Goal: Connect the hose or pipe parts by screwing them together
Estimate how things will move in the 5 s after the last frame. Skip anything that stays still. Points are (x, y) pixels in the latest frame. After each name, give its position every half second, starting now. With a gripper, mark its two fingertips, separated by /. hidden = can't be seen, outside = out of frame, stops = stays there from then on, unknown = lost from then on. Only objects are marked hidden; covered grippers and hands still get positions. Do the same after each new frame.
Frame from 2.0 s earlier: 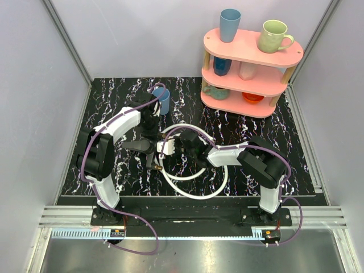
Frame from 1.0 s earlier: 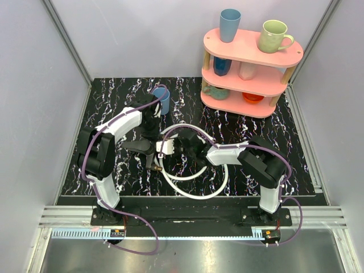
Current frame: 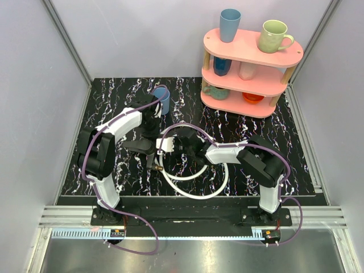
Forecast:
right gripper: (168, 134)/(169, 140) (170, 134)/(171, 140) (171, 134)/(171, 140) (171, 134)/(171, 140) (172, 134)/(172, 140) (176, 134)/(176, 140) (177, 135)/(176, 140) (176, 134)/(176, 140) (175, 133)/(175, 139) stops

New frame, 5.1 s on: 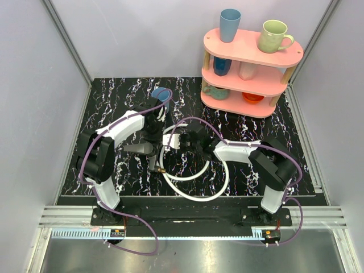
right gripper: (173, 133)/(173, 139) (172, 134)/(172, 139) (173, 134)/(173, 139) (173, 134)/(173, 139) (173, 134)/(173, 140) (173, 135)/(173, 140) (173, 135)/(173, 141) (173, 137)/(173, 143) (175, 139)/(174, 143) (177, 139)/(177, 143) (177, 140)/(178, 144)

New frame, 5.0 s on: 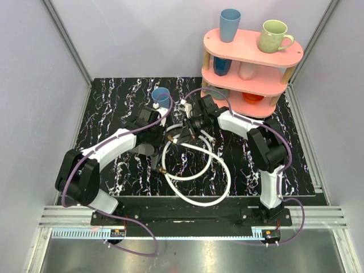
right gripper: (177, 140)/(178, 144) (175, 138)/(176, 142) (174, 135)/(176, 138) (177, 130)/(181, 134) (186, 124)/(197, 132) (185, 132)/(190, 146) (181, 137)/(183, 147) (178, 138)/(179, 145) (175, 137)/(174, 143) (172, 140)/(171, 144) (170, 138)/(170, 142)

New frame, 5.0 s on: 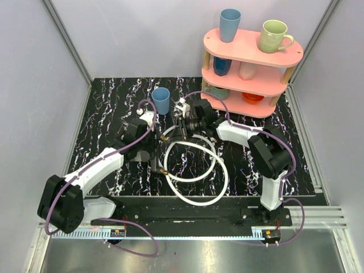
right gripper: (169, 138)/(169, 142) (167, 135)/(168, 138) (175, 122)/(185, 134) (172, 132)/(174, 145) (169, 135)/(170, 144) (165, 136)/(166, 143) (162, 138)/(163, 143) (163, 139)/(164, 144) (168, 136)/(177, 146) (175, 134)/(183, 149) (174, 140)/(175, 147)

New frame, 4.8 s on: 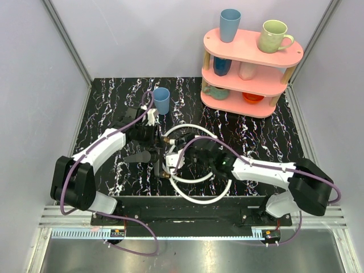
dark gray mixer faucet: (150, 157) (148, 157) (145, 155) (145, 156) (148, 156) (149, 156) (149, 157) (141, 155) (140, 156) (147, 156) (150, 157)
left gripper: (152, 146)/(162, 146) (151, 146)/(160, 146) (146, 145)/(156, 145) (145, 146)/(155, 145) (148, 146)/(158, 145) (151, 146)/(161, 146) (151, 148)/(161, 148) (142, 145)/(151, 144) (139, 146)/(150, 146) (147, 146)/(157, 145) (151, 147)/(161, 147)
right gripper: (176, 138)/(178, 147) (171, 140)/(170, 145) (166, 139)/(167, 145) (166, 139)/(167, 145) (170, 136)/(178, 148) (176, 134)/(181, 151) (173, 140)/(173, 147) (162, 137)/(162, 143) (160, 139)/(162, 143) (171, 135)/(182, 150) (173, 136)/(177, 148)

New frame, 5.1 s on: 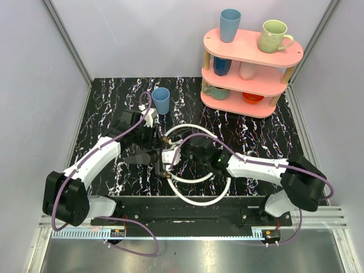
left gripper: (151, 147)/(162, 147) (150, 147)/(160, 147) (147, 147)/(157, 145) (144, 146)/(154, 144) (148, 146)/(158, 144) (151, 148)/(161, 146) (152, 148)/(161, 147) (149, 148)/(158, 147) (145, 148)/(155, 146) (147, 148)/(157, 146) (150, 148)/(161, 147)
right gripper: (173, 136)/(176, 148) (170, 138)/(170, 145) (166, 137)/(167, 143) (163, 136)/(165, 141) (171, 133)/(183, 144) (174, 135)/(177, 147) (173, 139)/(173, 146) (169, 138)/(170, 144) (165, 137)/(166, 142) (167, 137)/(171, 144) (175, 137)/(178, 149)

